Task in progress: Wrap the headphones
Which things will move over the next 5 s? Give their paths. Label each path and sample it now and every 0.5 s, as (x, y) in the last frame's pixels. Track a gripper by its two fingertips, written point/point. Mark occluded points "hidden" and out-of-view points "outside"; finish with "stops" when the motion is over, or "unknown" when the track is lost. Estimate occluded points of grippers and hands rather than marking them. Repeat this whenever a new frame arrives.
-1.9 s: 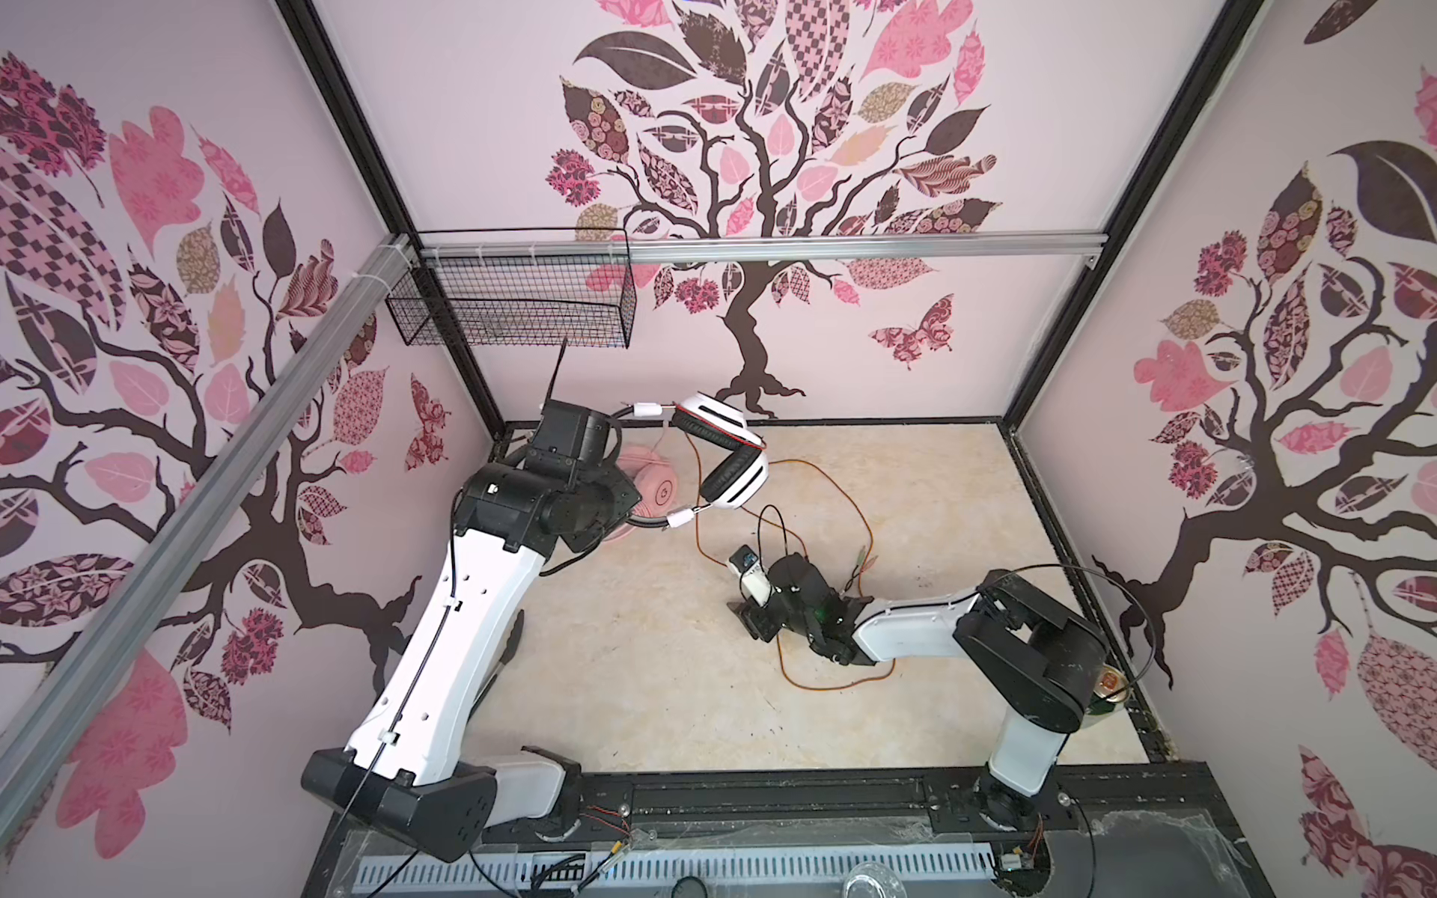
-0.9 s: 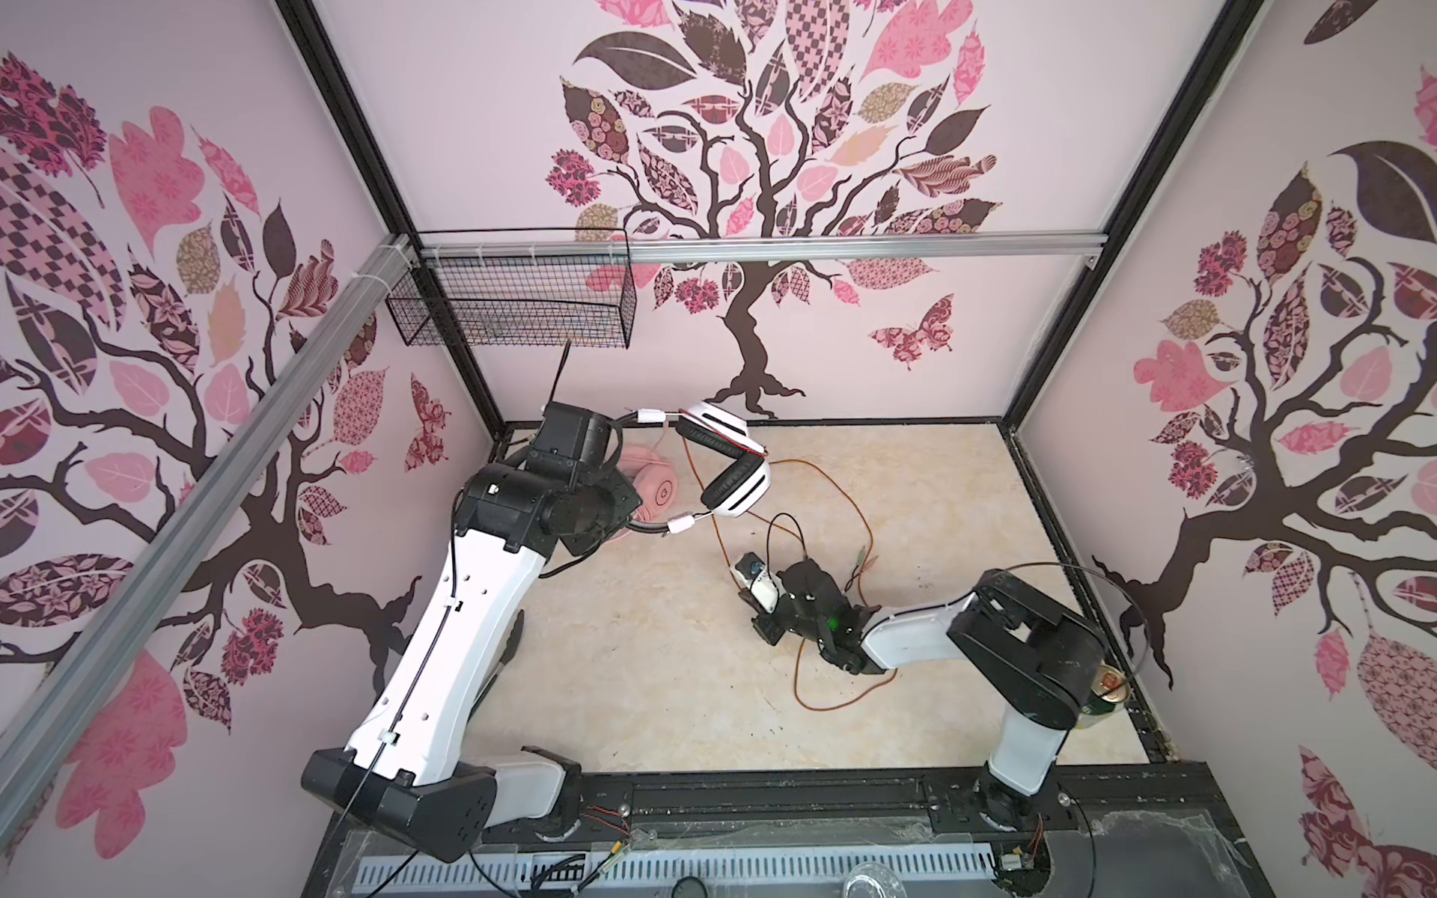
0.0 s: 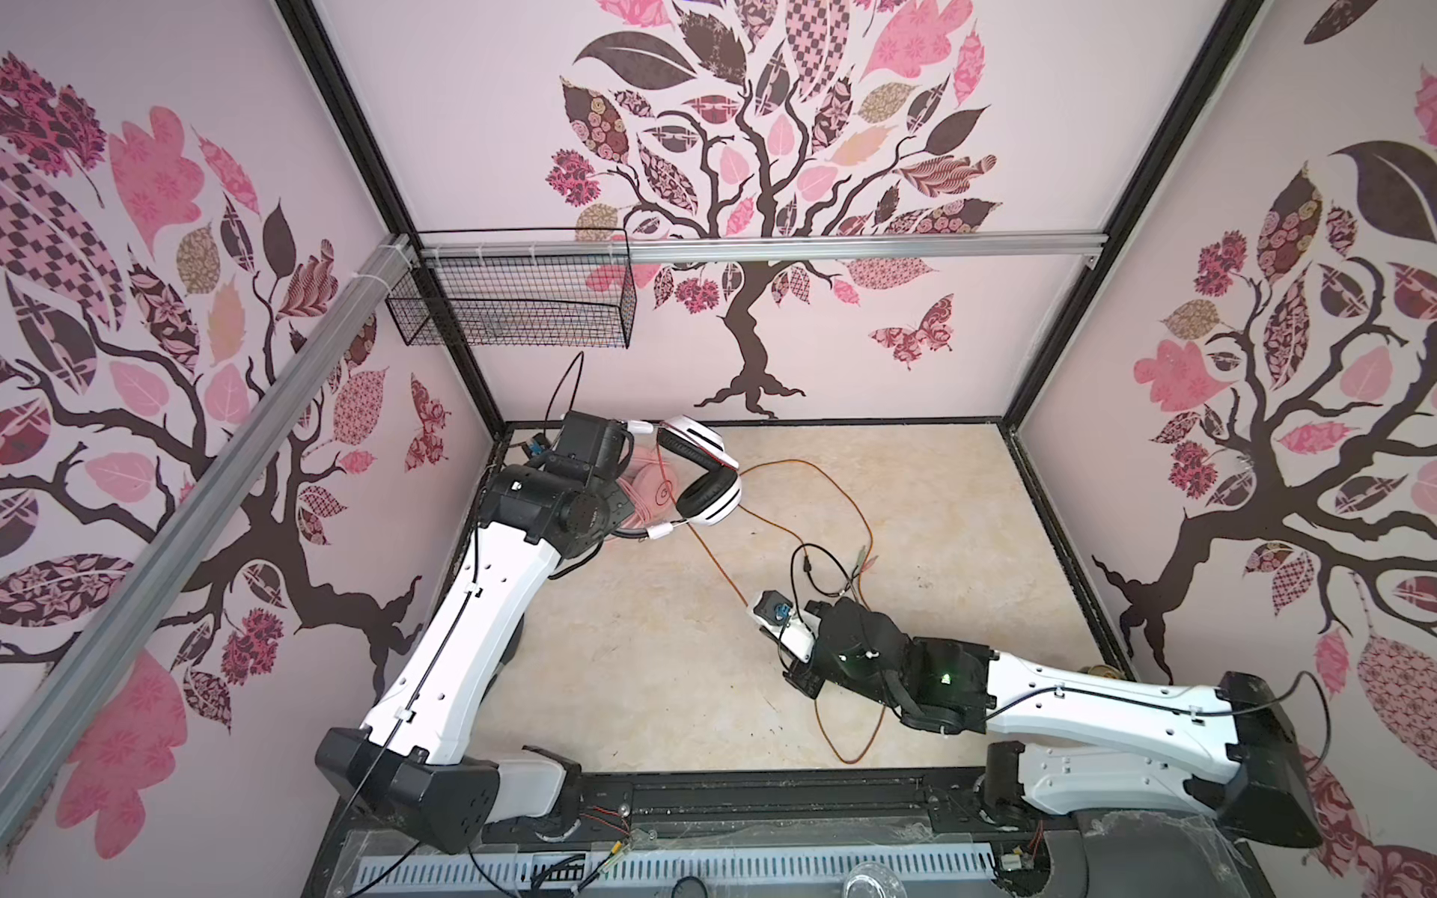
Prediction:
white and black headphones with red cable: (683, 476) (705, 530) (724, 566) (738, 586) (749, 595) (752, 577) (741, 545) (732, 532) (727, 517) (724, 502) (736, 511)
robot's left gripper: (599, 516)/(600, 514) (617, 542)/(619, 541) (645, 561)/(647, 561) (659, 573)/(661, 574) (674, 584)/(676, 584) (671, 566)/(673, 566) (666, 555)/(668, 555) (649, 544)/(652, 543) (665, 543)/(668, 542) (646, 528)/(648, 527) (657, 537)/(659, 536)
robot's right gripper: (763, 628)/(764, 626) (779, 564)/(781, 562) (783, 527)/(785, 525) (775, 524)/(782, 515) (787, 529)/(810, 509) (793, 603)/(817, 589) (800, 642)/(821, 626) (817, 656)/(840, 640) (824, 645)/(849, 631) stops

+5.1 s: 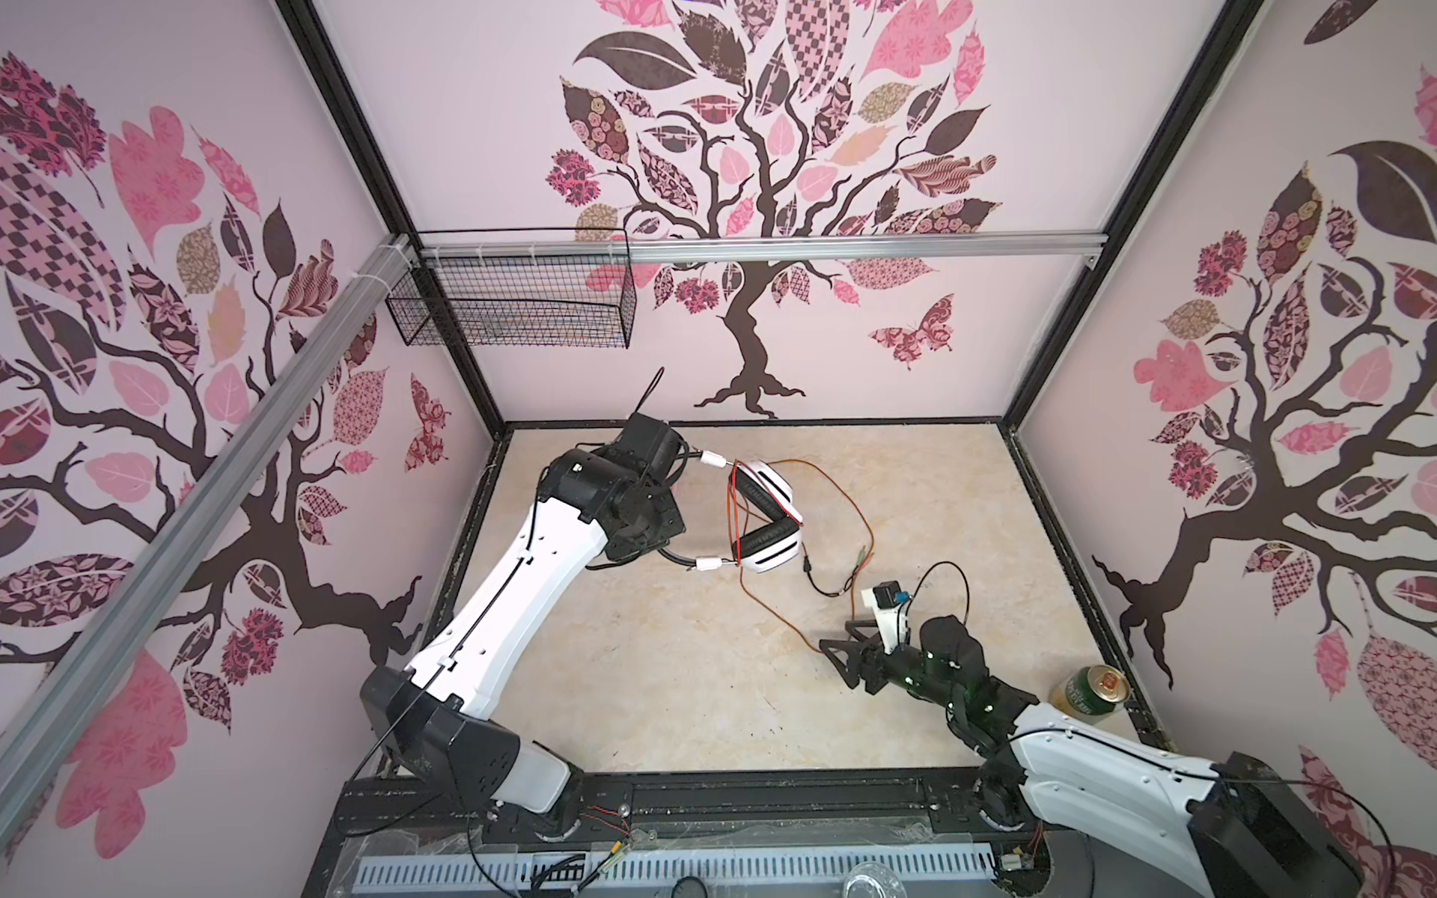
white and black headphones with red cable: (739, 514) (732, 507) (728, 506) (720, 501) (709, 502) (702, 511) (696, 520) (703, 545) (732, 589) (744, 595) (754, 590)
robot's left gripper: (655, 536)/(657, 535) (644, 532)/(646, 531) (641, 533)/(644, 532) (631, 529)/(633, 528) (623, 536)/(625, 535) (607, 539)/(609, 537) (603, 544)/(605, 543) (616, 550)/(618, 550) (655, 584)/(657, 584) (665, 582)/(667, 582) (678, 581)/(680, 581)
robot's right gripper: (820, 644)/(845, 627) (787, 621)/(810, 610) (790, 648)/(799, 643) (792, 673)/(794, 671) (766, 700)/(767, 698) (779, 678)/(780, 675) (789, 643)/(790, 641) (799, 549)/(801, 547) (788, 500)/(790, 499) (800, 498)/(802, 497) (783, 528)/(788, 525)

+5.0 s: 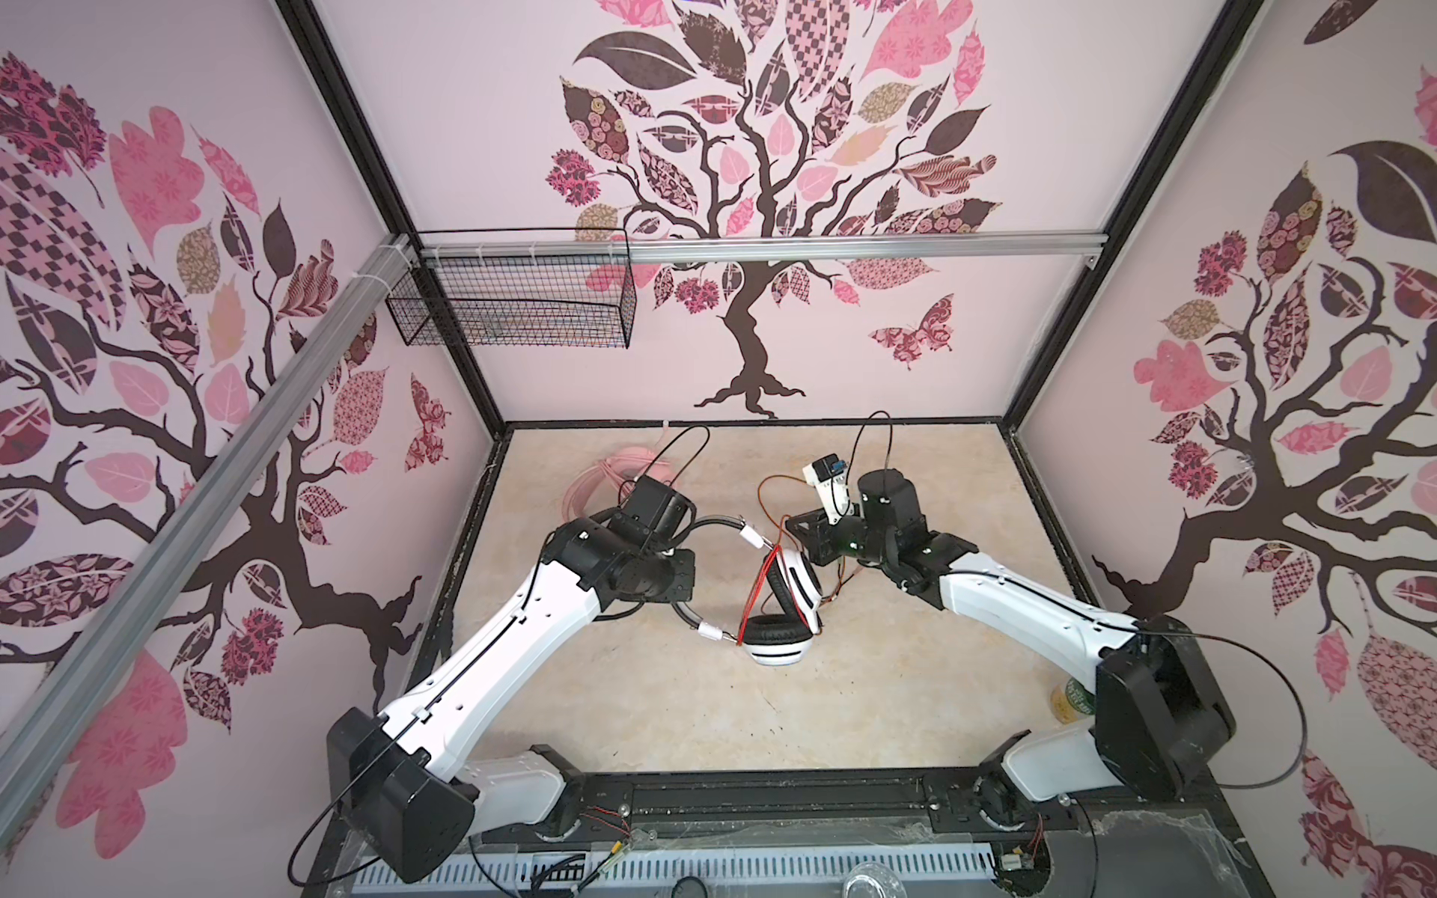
white and black headphones with red cable: (754, 595) (741, 528) (716, 518) (718, 516) (721, 514) (721, 507) (721, 469) (740, 444) (691, 461) (692, 510) (728, 577)
robot's left gripper: (677, 582)/(679, 582) (654, 532)/(656, 531) (628, 525)/(630, 525) (628, 522)/(630, 521) (632, 522)/(634, 521) (631, 516)/(634, 515) (637, 502)/(639, 501) (666, 485)/(667, 484) (608, 488)/(610, 487) (601, 516)/(603, 516) (648, 546)/(650, 547)
robot's right gripper: (786, 524)/(790, 522) (761, 570)/(779, 560) (784, 590)/(810, 577) (778, 603)/(809, 587) (789, 599)/(808, 587) (791, 598)/(793, 597) (781, 615)/(783, 614) (764, 634)/(766, 632) (751, 670)/(752, 668) (784, 617)/(785, 615) (827, 541)/(829, 540)

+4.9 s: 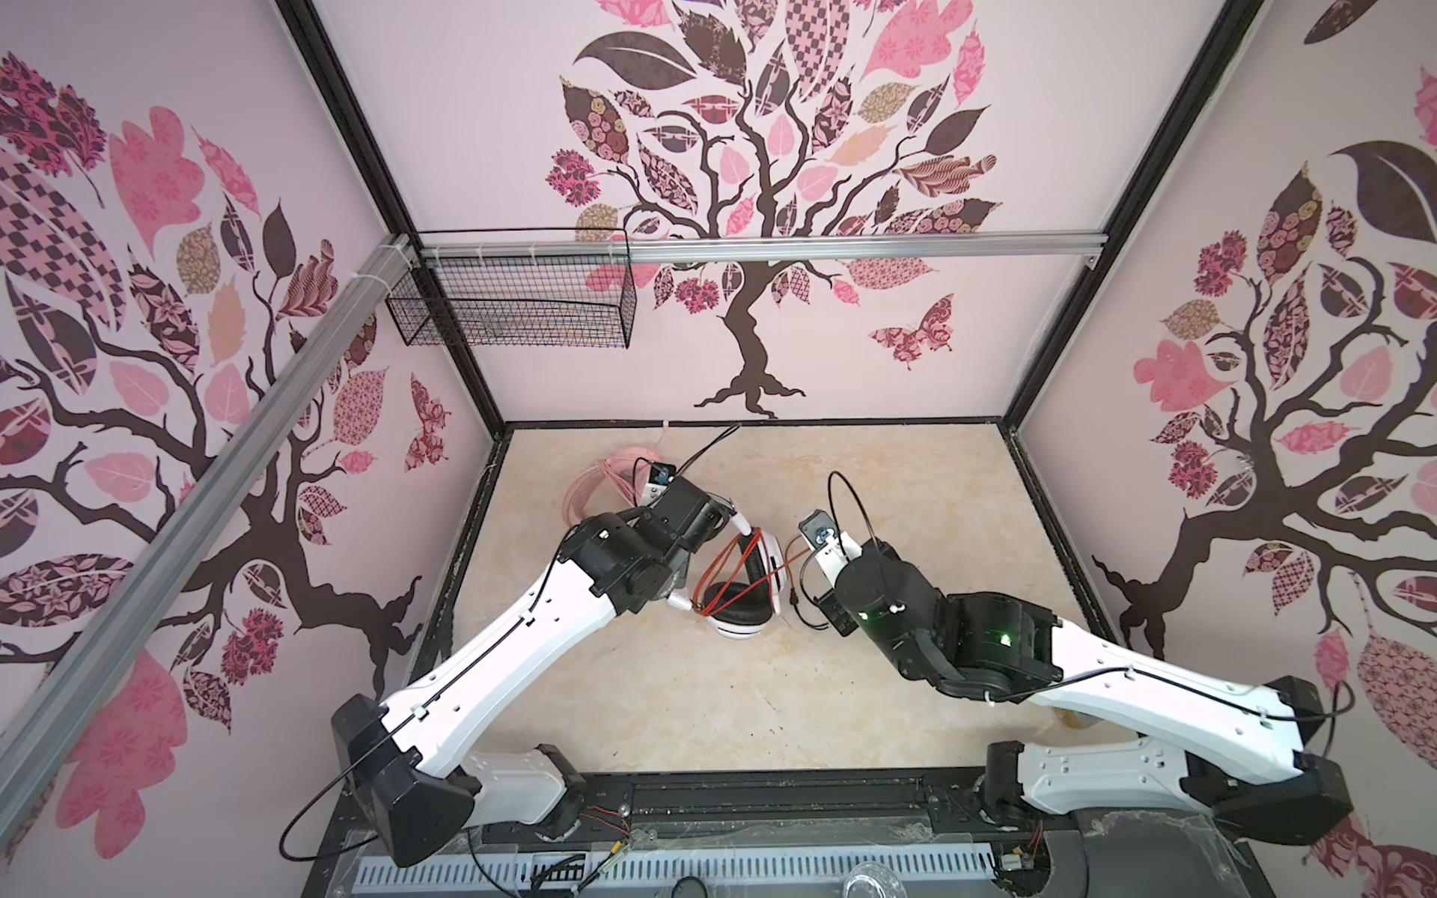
white and black headphones with red cable: (725, 572) (748, 604) (758, 578) (768, 552) (743, 498) (691, 467) (680, 455) (682, 452) (683, 451) (683, 460) (680, 474)
robot's left gripper: (645, 545)/(647, 545) (671, 567)/(673, 568) (679, 573)/(681, 574) (675, 537)/(678, 537) (649, 502)/(652, 501) (592, 493)/(594, 491) (594, 491)/(596, 490) (601, 494)/(603, 492) (602, 491)/(604, 490) (600, 496)/(602, 495) (597, 508)/(599, 506)
robot's right gripper: (825, 548)/(827, 547) (809, 529)/(810, 528) (800, 536)/(803, 533) (783, 562)/(788, 559) (794, 587)/(809, 579) (776, 538)/(803, 529) (720, 515)/(742, 496) (707, 545)/(717, 527) (676, 563)/(684, 548) (691, 587)/(692, 586) (706, 640)/(707, 638)

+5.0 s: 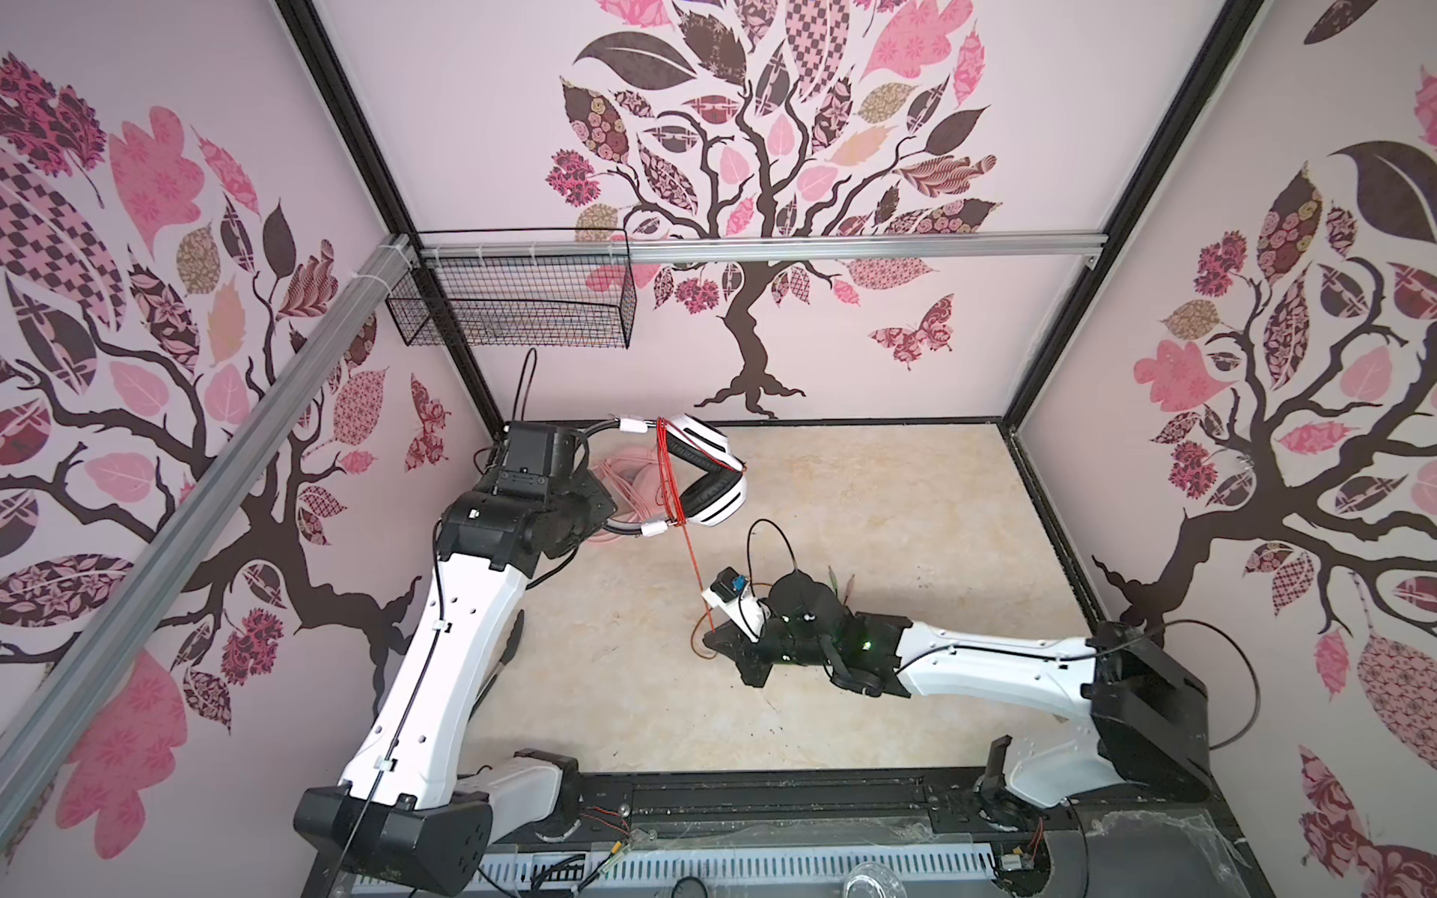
white and black headphones with red cable: (680, 474) (701, 507) (723, 546) (727, 581) (743, 581) (757, 577) (757, 532) (759, 510) (760, 495) (758, 468) (778, 443)
robot's left gripper: (597, 508)/(599, 506) (611, 524)/(614, 523) (635, 535)/(637, 535) (649, 553)/(651, 553) (659, 557)/(661, 558) (671, 552)/(673, 552) (660, 519)/(662, 518) (665, 505)/(667, 504) (666, 501)/(669, 501) (663, 483)/(666, 482) (688, 464)/(690, 463)
robot's right gripper: (706, 640)/(707, 638) (756, 579)/(758, 577) (780, 547)/(787, 539) (786, 521)/(798, 511) (783, 513)/(791, 508) (776, 559)/(798, 546) (809, 611)/(834, 602) (803, 608)/(830, 600) (790, 618)/(809, 613) (799, 624)/(802, 622) (796, 637)/(800, 635)

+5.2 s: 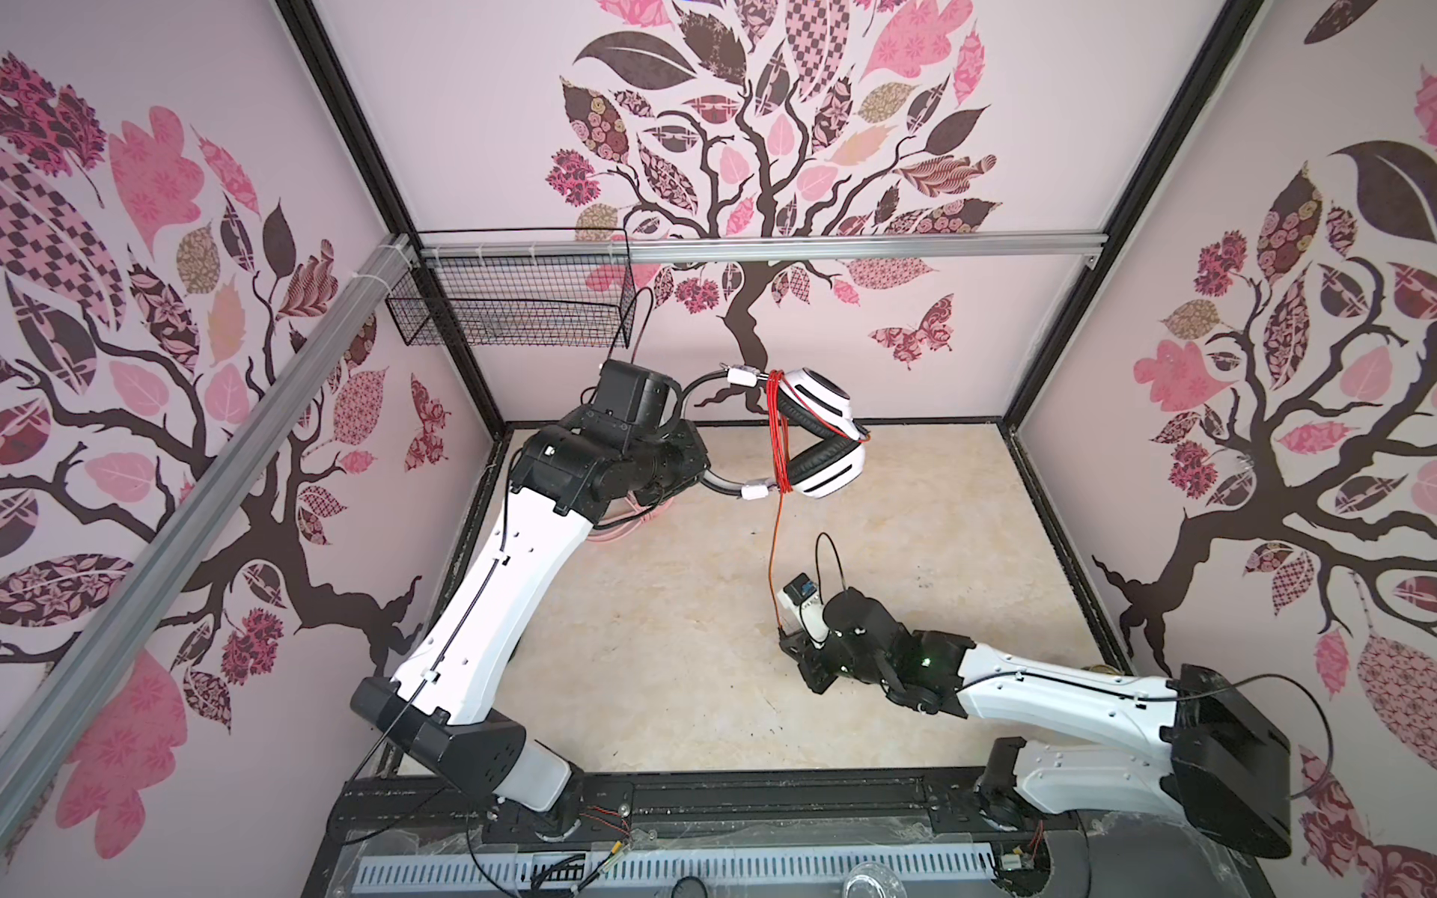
white and black headphones with red cable: (793, 433) (768, 431) (733, 481) (733, 528) (746, 555) (756, 553) (754, 534) (752, 514) (759, 492) (760, 474) (754, 467)
robot's left gripper: (702, 463)/(704, 461) (680, 465)/(682, 464) (617, 490)/(619, 489) (650, 500)/(652, 500) (678, 522)/(680, 523) (685, 522)/(687, 522) (677, 519)/(679, 519) (664, 506)/(666, 505) (661, 492)/(663, 492) (658, 482)/(661, 482) (639, 473)/(641, 473)
robot's right gripper: (782, 646)/(786, 643) (761, 667)/(765, 663) (791, 640)/(795, 635) (823, 604)/(828, 599) (817, 553)/(827, 545) (798, 509)/(820, 494) (820, 593)/(838, 578) (813, 656)/(832, 638) (789, 654)/(816, 628) (759, 615)/(800, 578) (728, 650)/(745, 605)

